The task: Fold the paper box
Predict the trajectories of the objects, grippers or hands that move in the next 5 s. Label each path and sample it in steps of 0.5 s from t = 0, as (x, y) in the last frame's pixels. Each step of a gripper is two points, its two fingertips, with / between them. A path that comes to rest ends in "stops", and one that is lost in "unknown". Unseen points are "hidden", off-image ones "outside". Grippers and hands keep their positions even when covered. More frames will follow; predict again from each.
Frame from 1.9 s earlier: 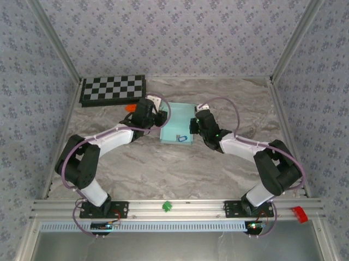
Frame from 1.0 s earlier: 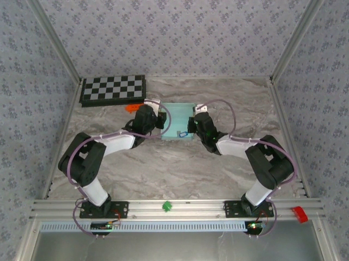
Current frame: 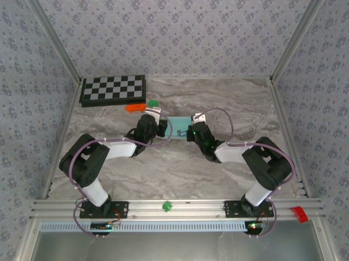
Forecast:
robot's left gripper: (162, 120)/(165, 120) (161, 126)/(164, 127) (160, 127)/(164, 128) (159, 127)/(165, 128) (156, 129)/(165, 133) (136, 132)/(150, 136) (126, 116)/(139, 113) (149, 113)/(158, 111) (155, 121)/(163, 119) (155, 129)/(162, 127) (155, 135)/(162, 133)
robot's right gripper: (192, 125)/(192, 125) (191, 130)/(192, 130) (191, 131)/(193, 130) (190, 131)/(195, 131) (190, 134)/(200, 132) (201, 140)/(211, 139) (209, 123)/(219, 124) (194, 113)/(201, 114) (188, 119)/(195, 120) (187, 125)/(194, 126) (188, 132)/(194, 133)

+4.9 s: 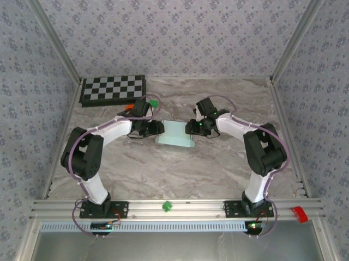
mint green paper box: (176, 133) (176, 134) (174, 134) (174, 135) (174, 135) (174, 135) (175, 136) (177, 138) stops
robot's left gripper: (155, 133)/(162, 131) (157, 136)/(162, 134) (159, 145)/(165, 143) (162, 148)/(170, 146) (150, 134)/(164, 133) (152, 126)/(165, 128) (160, 128)/(170, 129) (162, 138)/(171, 137) (162, 140)/(172, 138) (163, 140)/(168, 138) (164, 139)/(168, 138)
robot's right gripper: (188, 132)/(194, 133) (188, 132)/(192, 132) (181, 126)/(185, 126) (179, 124)/(185, 122) (197, 118)/(205, 118) (202, 140)/(210, 142) (195, 143)/(203, 145) (189, 142)/(196, 144) (189, 139)/(196, 141) (185, 139)/(191, 142) (183, 138)/(189, 141)

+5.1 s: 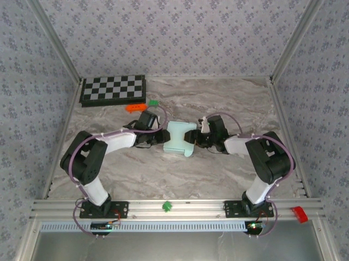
mint green paper box: (180, 138) (181, 134) (183, 130) (182, 130) (181, 130) stops
robot's left gripper: (165, 139)/(169, 138) (169, 138)/(174, 136) (171, 137)/(176, 135) (167, 137)/(172, 135) (161, 135)/(168, 133) (161, 134)/(168, 131) (158, 131)/(166, 130) (155, 127)/(164, 126) (160, 119)/(171, 120) (174, 119)/(187, 125) (175, 123)/(184, 129)
robot's right gripper: (184, 138)/(189, 140) (184, 132)/(190, 134) (179, 128)/(186, 129) (176, 125)/(183, 126) (186, 119)/(194, 121) (183, 126)/(190, 129) (181, 128)/(187, 131) (181, 127)/(187, 131) (188, 120)/(196, 124) (215, 128)/(223, 133) (217, 132)/(226, 137)

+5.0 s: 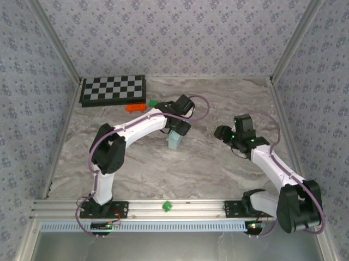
mint green paper box: (179, 128) (179, 130) (179, 136) stops
robot's left gripper: (175, 123)/(184, 129) (178, 125)/(184, 132) (178, 132)/(179, 140) (179, 132)/(179, 142) (181, 122)/(182, 140) (164, 97)/(177, 114) (137, 114)/(155, 117) (148, 129)/(159, 130) (153, 130)/(160, 130) (157, 131)/(162, 131) (156, 132)/(163, 132)
robot's right gripper: (217, 132)/(226, 137) (218, 134)/(226, 139) (218, 135)/(226, 140) (218, 135)/(227, 140) (219, 136)/(227, 141) (216, 128)/(225, 132) (206, 125)/(215, 125) (196, 129)/(204, 128) stops

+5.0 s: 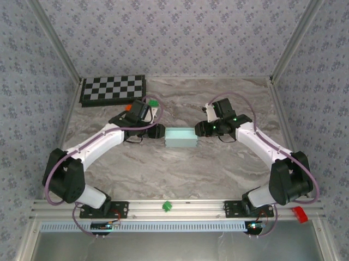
robot's left gripper: (156, 132)/(163, 132) (158, 134)/(164, 134) (161, 133)/(165, 134) stops
robot's right gripper: (197, 131)/(203, 130) (198, 133)/(205, 132) (199, 134)/(204, 134) (199, 135)/(202, 135) (196, 135)/(200, 134) stops

